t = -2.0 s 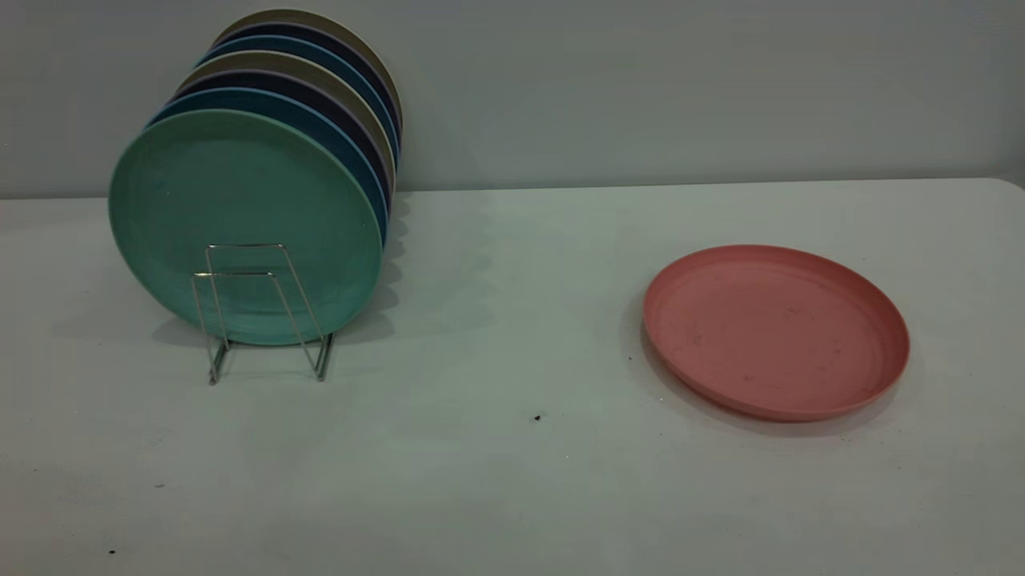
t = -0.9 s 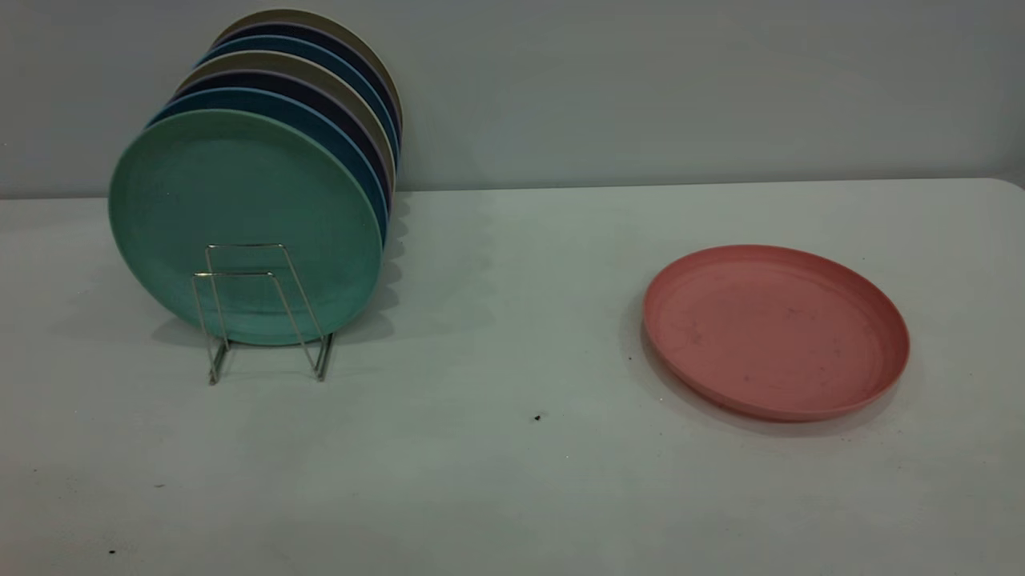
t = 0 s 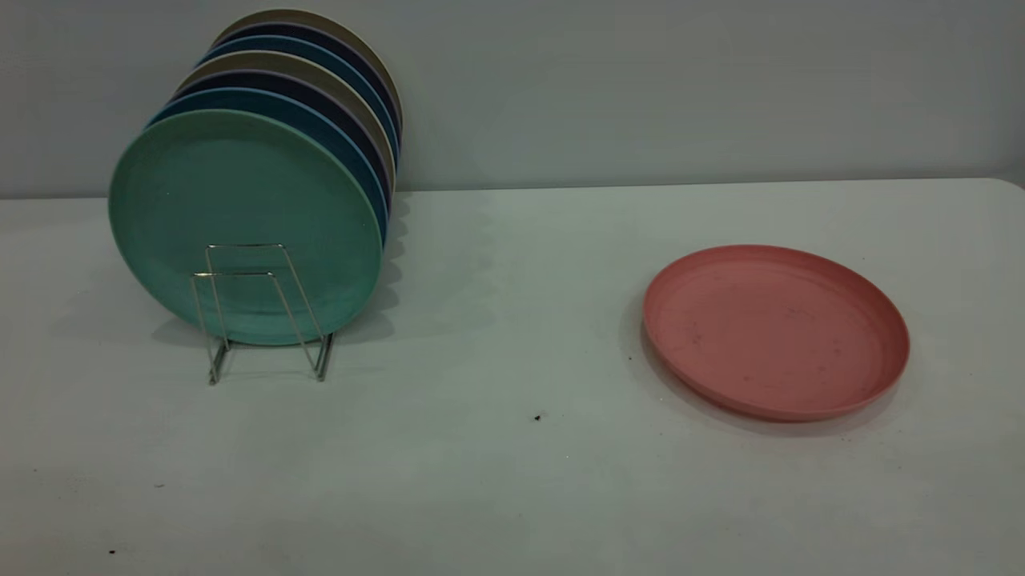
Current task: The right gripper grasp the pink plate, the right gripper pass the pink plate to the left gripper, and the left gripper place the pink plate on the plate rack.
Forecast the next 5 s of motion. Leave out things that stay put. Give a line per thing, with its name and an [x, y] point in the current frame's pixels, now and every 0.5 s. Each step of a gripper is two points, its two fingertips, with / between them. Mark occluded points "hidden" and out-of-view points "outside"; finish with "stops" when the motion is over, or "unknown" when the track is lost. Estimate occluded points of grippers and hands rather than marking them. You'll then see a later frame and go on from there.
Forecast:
pink plate: [775, 331] [775, 331] [775, 331] [775, 331] [775, 331] [775, 331] [775, 331] [775, 333] [774, 351] [736, 249] [644, 140]
robot's right gripper: outside outside outside outside [957, 255]/[1023, 255] [902, 290]/[958, 290] [872, 333]/[923, 335] [875, 347]/[910, 349] [885, 355]/[890, 355] [882, 250]/[884, 250] [785, 90]/[786, 91]

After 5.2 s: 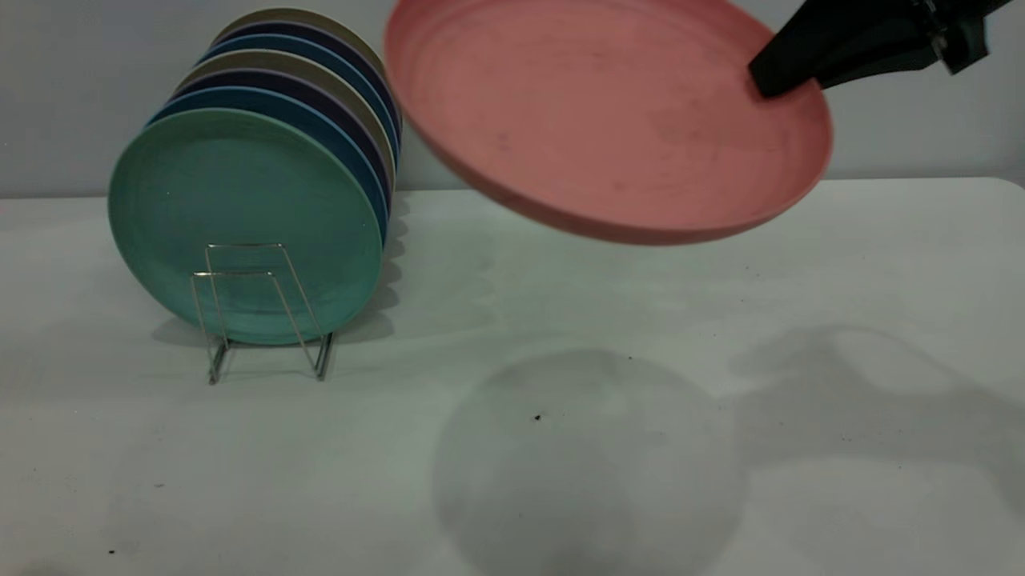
pink plate: [609, 106] [528, 116] [514, 133] [531, 178] [535, 201] [546, 213] [514, 218] [449, 211] [409, 208] [396, 231] [303, 319]
robot's left gripper: outside [70, 59]/[94, 4] [114, 112]/[145, 70] [188, 185]/[217, 152] [228, 214]/[256, 183] [280, 239]/[300, 206] [309, 212]/[326, 174] [330, 220]/[352, 186] [342, 193]/[350, 179] [336, 208]/[343, 196] [294, 291]/[303, 286]
robot's right gripper: [761, 88]/[762, 89] [694, 89]/[696, 90] [677, 93]/[678, 94] [691, 108]/[692, 109] [671, 150]/[672, 151] [685, 164]/[686, 165] [652, 186]/[653, 186] [596, 161]/[598, 163] [588, 151]/[590, 152] [585, 149]/[594, 157] [618, 194]/[658, 203]

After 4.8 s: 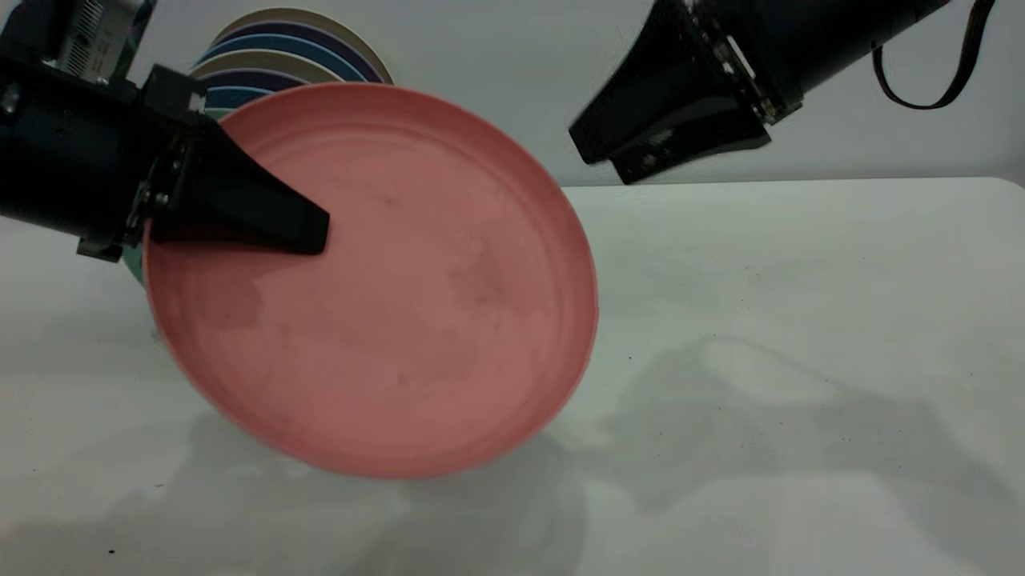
pink plate: [370, 280] [166, 393] [91, 299] [110, 174] [131, 122] [164, 104] [177, 133] [190, 162] [200, 189] [206, 224] [219, 252]
robot's left gripper: [315, 243]/[324, 235] [166, 318]/[174, 322] [126, 230]/[115, 246] [125, 103]/[117, 119] [142, 49]/[137, 63] [187, 26]/[182, 40] [207, 65]/[202, 78] [216, 101]/[211, 114] [228, 135]/[223, 147] [230, 138]/[224, 153] [197, 149]/[185, 177]
robot's right gripper: [583, 151]/[618, 171] [717, 225]/[754, 234] [741, 230]/[778, 240] [740, 229]/[778, 239] stops

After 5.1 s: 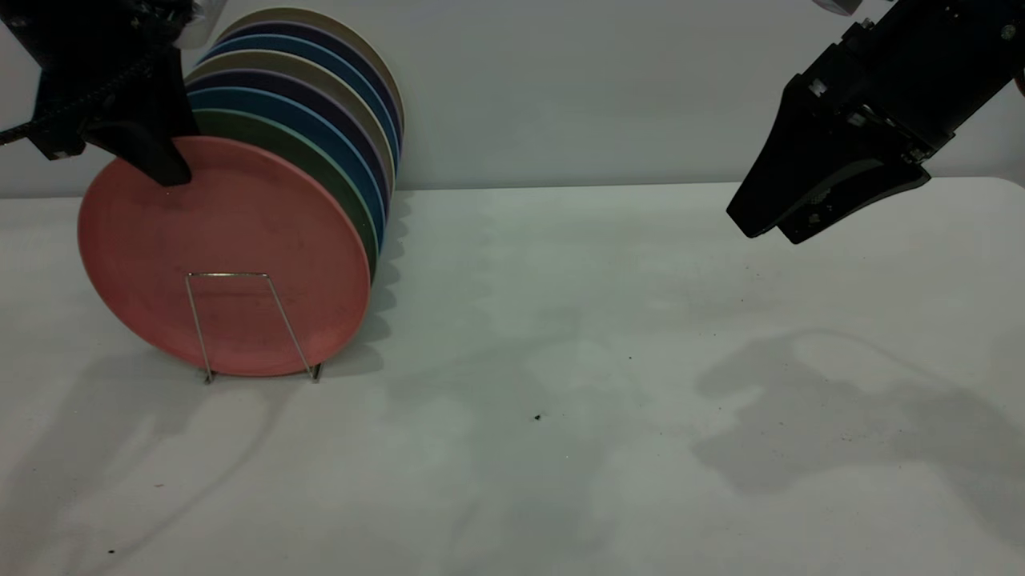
robot's left gripper: [190, 153]/[178, 181] [148, 123]/[134, 152] [72, 60]/[60, 88] outside outside outside outside outside outside outside outside
robot's right gripper: [741, 224]/[781, 231] [741, 223]/[782, 230] [740, 221]/[782, 228] [844, 300]/[904, 305] outside outside outside outside outside outside outside

